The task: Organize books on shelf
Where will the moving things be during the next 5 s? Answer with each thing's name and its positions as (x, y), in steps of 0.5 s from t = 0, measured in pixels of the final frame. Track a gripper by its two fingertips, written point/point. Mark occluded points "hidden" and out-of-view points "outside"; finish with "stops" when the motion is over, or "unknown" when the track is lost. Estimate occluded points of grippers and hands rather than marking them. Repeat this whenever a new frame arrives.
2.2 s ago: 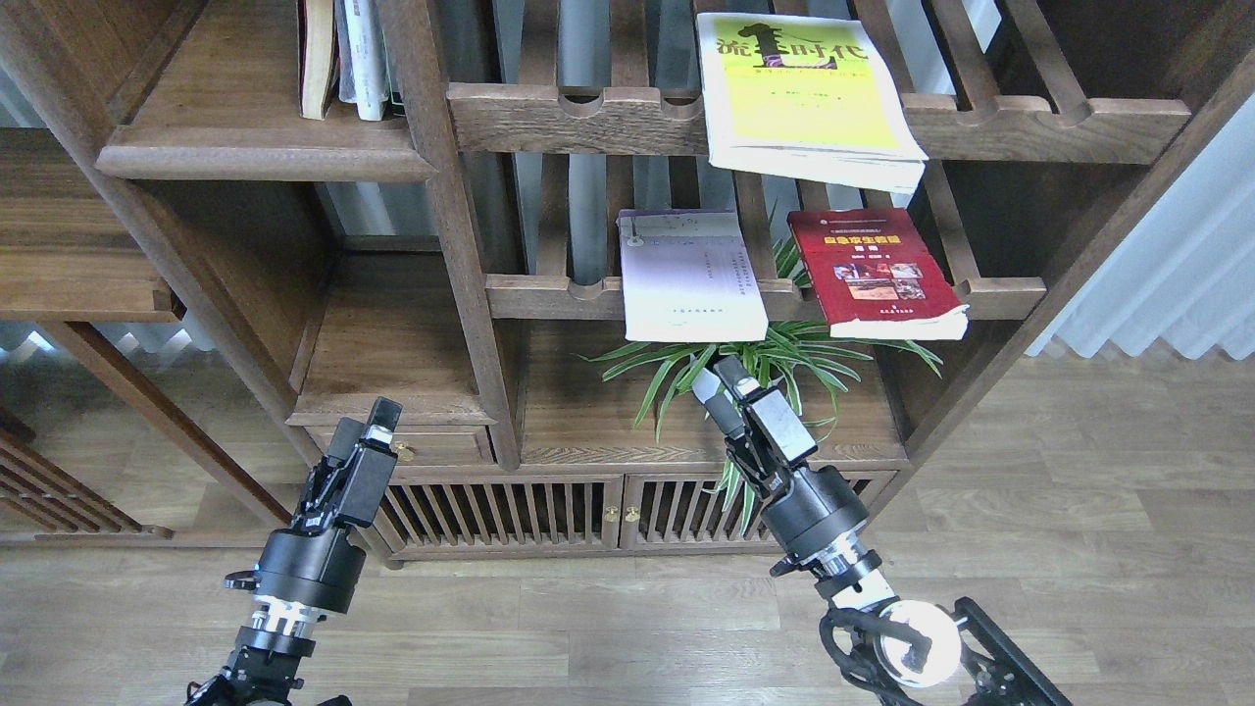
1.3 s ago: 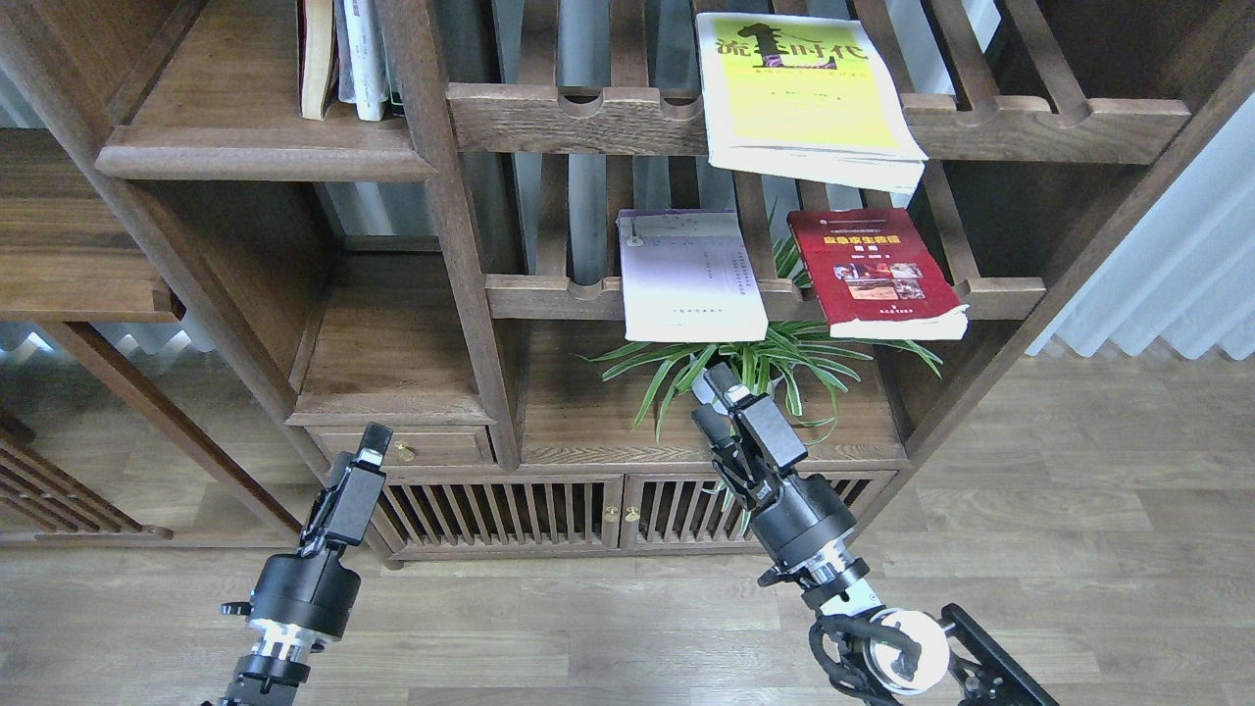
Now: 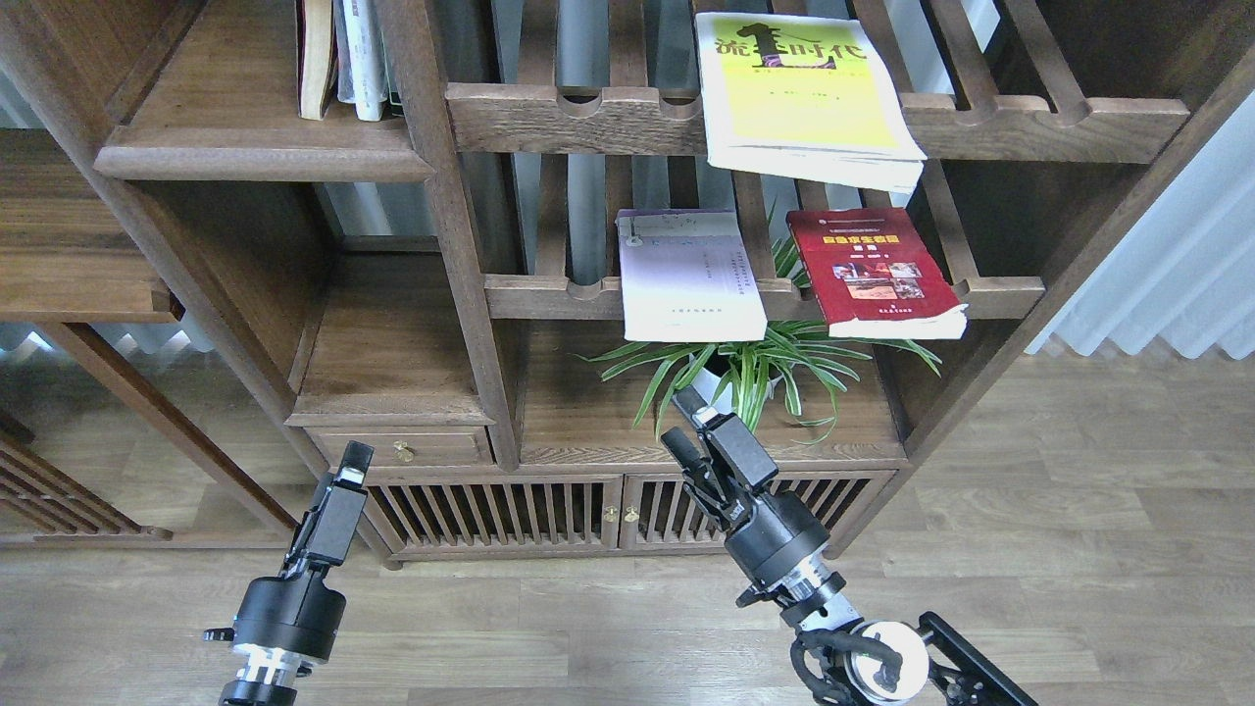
red book: (876, 273) (876, 273) (876, 273) (876, 273) (876, 273) (876, 273) (876, 273) (876, 273) (879, 268) (892, 263) (902, 271)
robot's right gripper: (710, 380)/(636, 426) (706, 379)/(634, 426) (751, 383)/(677, 415) (868, 330)/(789, 344) (907, 322)/(827, 328) (895, 307)/(817, 313) (898, 309)/(822, 313) (914, 300)/(848, 300) (893, 298)/(866, 298) (894, 282)/(890, 282) (929, 290)/(926, 289)

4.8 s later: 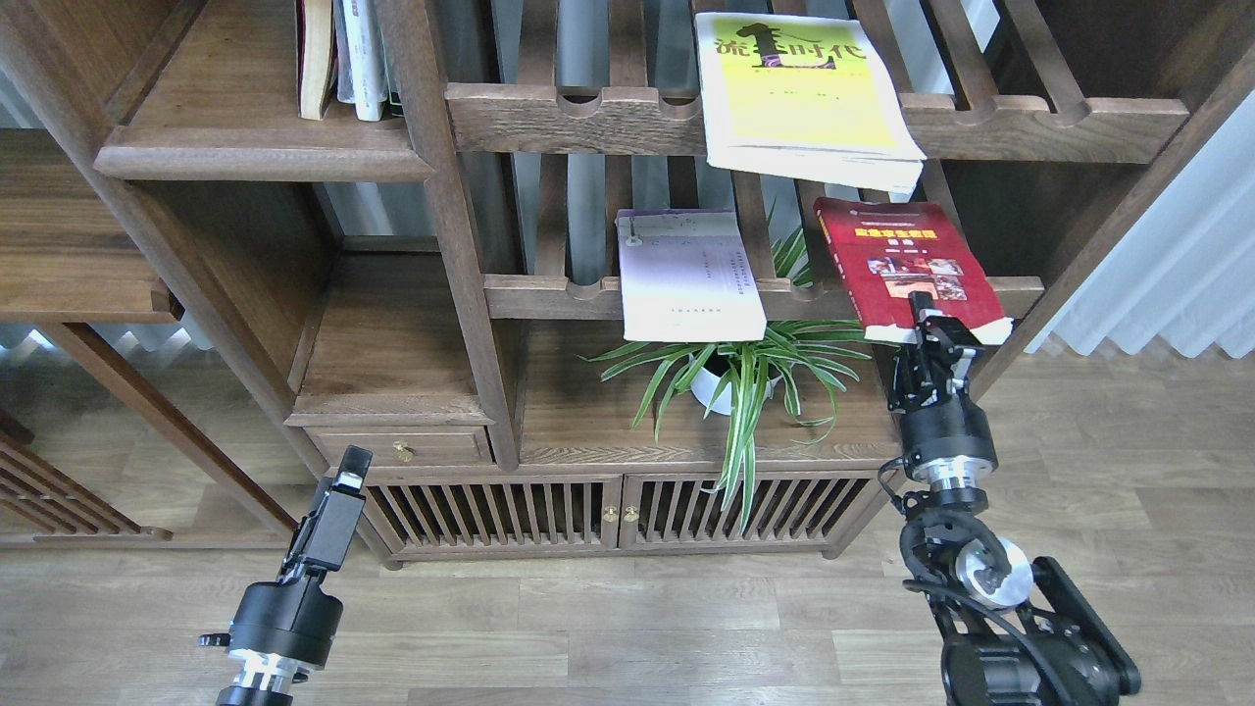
red book: (912, 271) (884, 273) (839, 298) (780, 350) (733, 384) (694, 419) (655, 464) (612, 522) (607, 536) stops
robot's left gripper: (311, 438)/(401, 473) (311, 439)/(401, 473) (312, 439)/(402, 473) (311, 440)/(401, 474) (324, 443)/(415, 476) (397, 432)/(487, 469) (453, 438)/(542, 483) (484, 452)/(567, 497) (509, 477)/(591, 520) (544, 479)/(587, 501) (562, 490)/(573, 495)
robot's right gripper: (923, 295)/(919, 295) (912, 291)/(908, 290) (852, 338)/(849, 338) (796, 384)/(793, 385) (768, 413)/(765, 414) (722, 448)/(720, 450) (687, 500)/(684, 501) (642, 550)/(640, 553) (626, 565)/(623, 568) (616, 584)/(613, 587) (619, 595)/(616, 598)

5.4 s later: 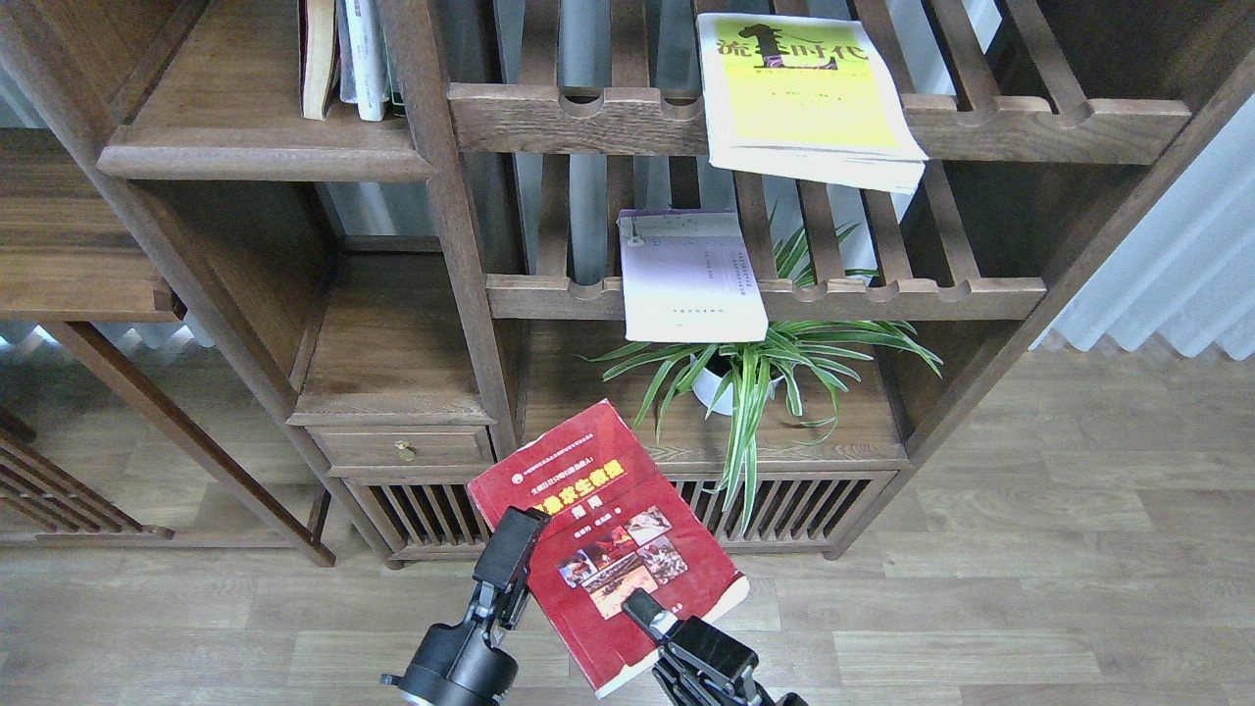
red book: (606, 545) (602, 534) (594, 530) (570, 525) (499, 562) (411, 578) (315, 571) (220, 557) (117, 543) (36, 529) (9, 445)
robot's left gripper: (562, 491)/(573, 497) (562, 493)/(574, 498) (550, 498)/(559, 503) (525, 494)/(530, 496) (466, 540)/(472, 543) (370, 556)/(376, 559) (264, 545)/(270, 548) (167, 531)/(173, 535) (41, 529)/(48, 532) outside outside
robot's right gripper: (627, 589)/(624, 592) (644, 568)/(641, 572) (663, 554)/(643, 571) (708, 553)/(644, 611) (739, 535)/(673, 588) (737, 536)/(672, 588) (736, 533)/(671, 585) (731, 531)/(666, 582) (723, 524)/(658, 577) (722, 517)/(657, 569) (719, 512)/(655, 564)

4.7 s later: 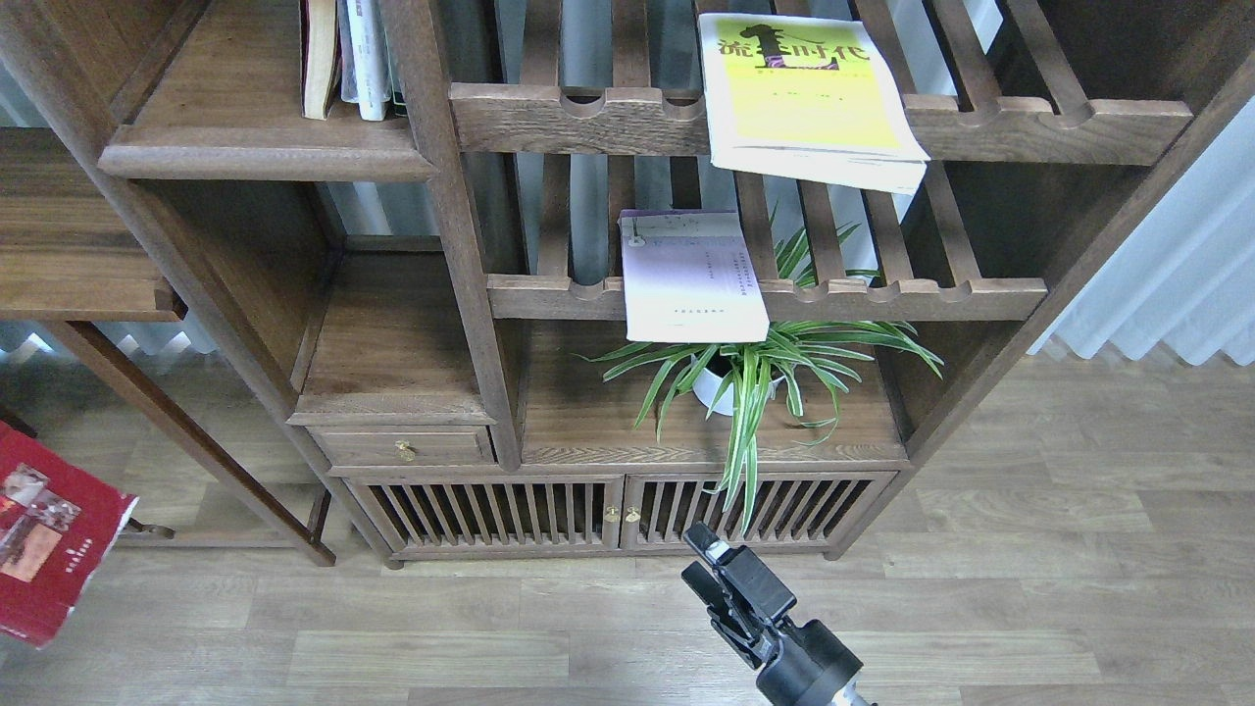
red book: (16, 524) (4, 397) hidden hidden hidden (41, 31) (78, 28) (125, 20) (180, 20) (252, 21) (253, 15)

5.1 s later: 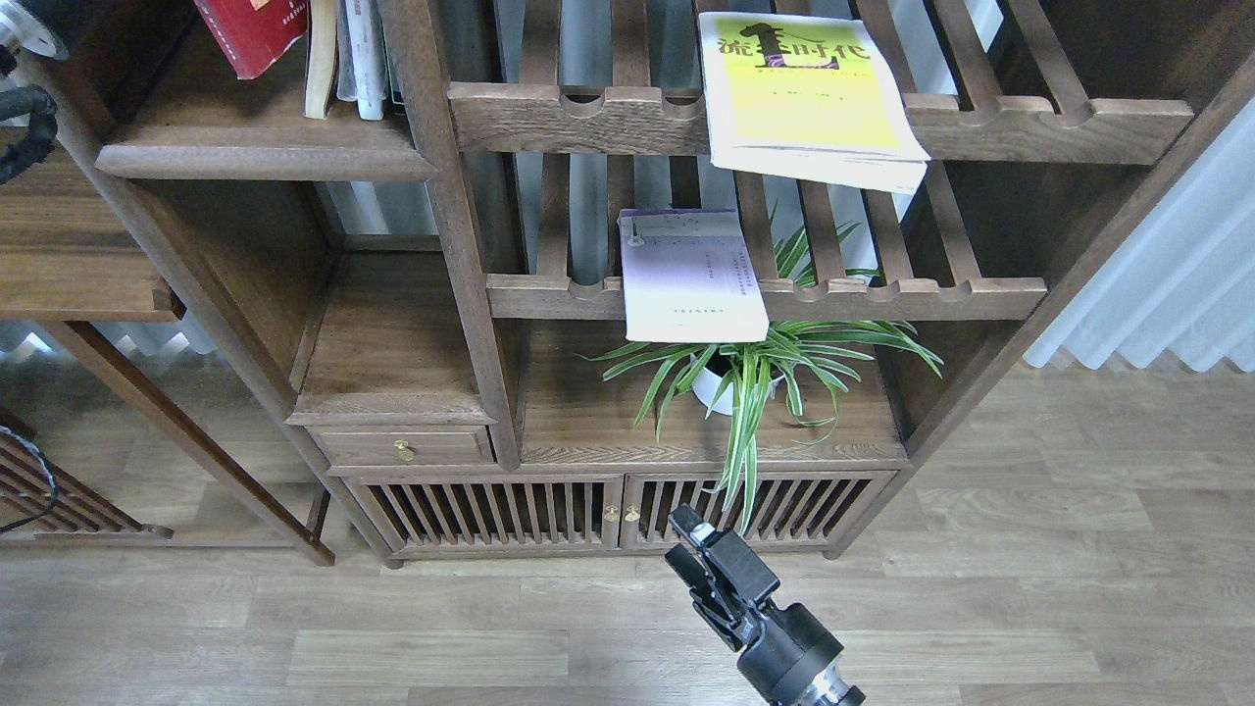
red book: (249, 14) (244, 15) (253, 22) (250, 25) (243, 30) (245, 35) (245, 39) (246, 43) (256, 46) (265, 47) (271, 47)
robot's right gripper: (706, 498)/(640, 549) (707, 494)/(640, 544) (708, 490)/(641, 541) (707, 487)/(641, 536) (709, 484)/(642, 533) stops

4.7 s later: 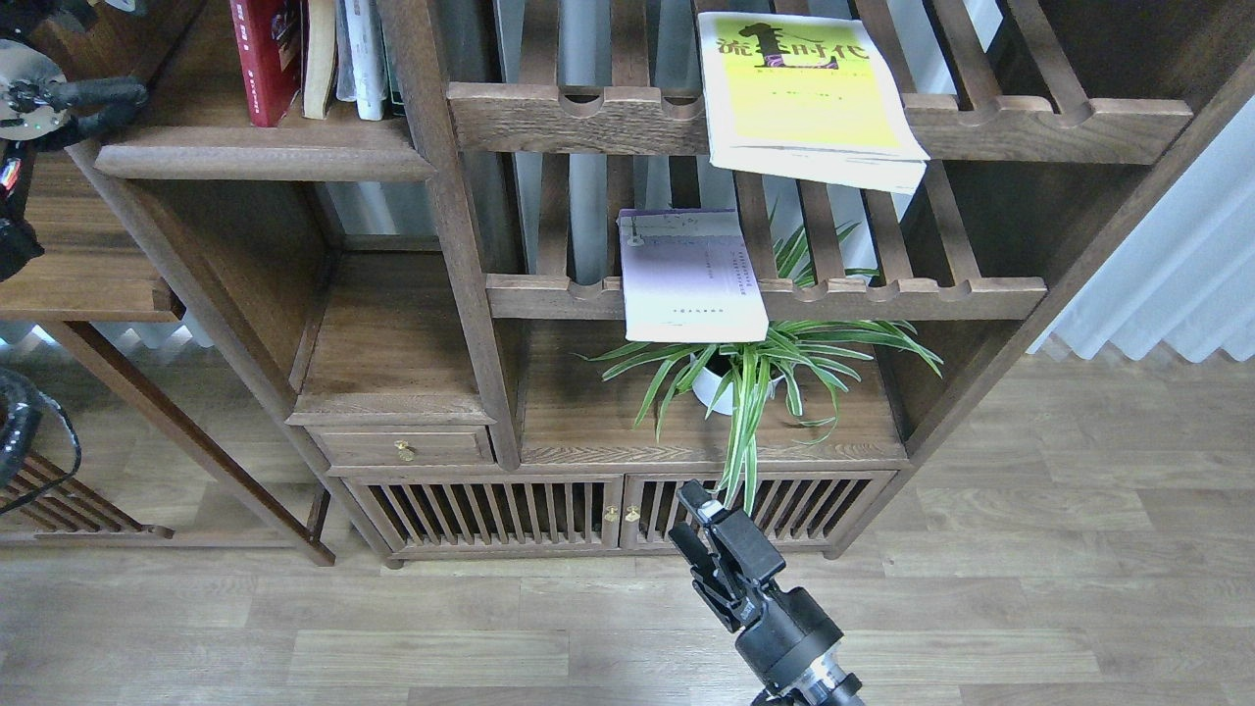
robot's left gripper: outside outside outside outside outside outside outside outside (300, 103)/(406, 171) (371, 377)/(440, 439) (321, 422)/(397, 471)
robot's right gripper: (714, 478)/(645, 523) (713, 482)/(644, 527) (714, 482)/(645, 527) (713, 480)/(644, 525) (718, 481)/(647, 526) (733, 476)/(659, 515) (733, 477)/(658, 515) (732, 451)/(657, 489) (743, 389)/(663, 418) (797, 363)/(717, 384) (762, 367)/(685, 394)

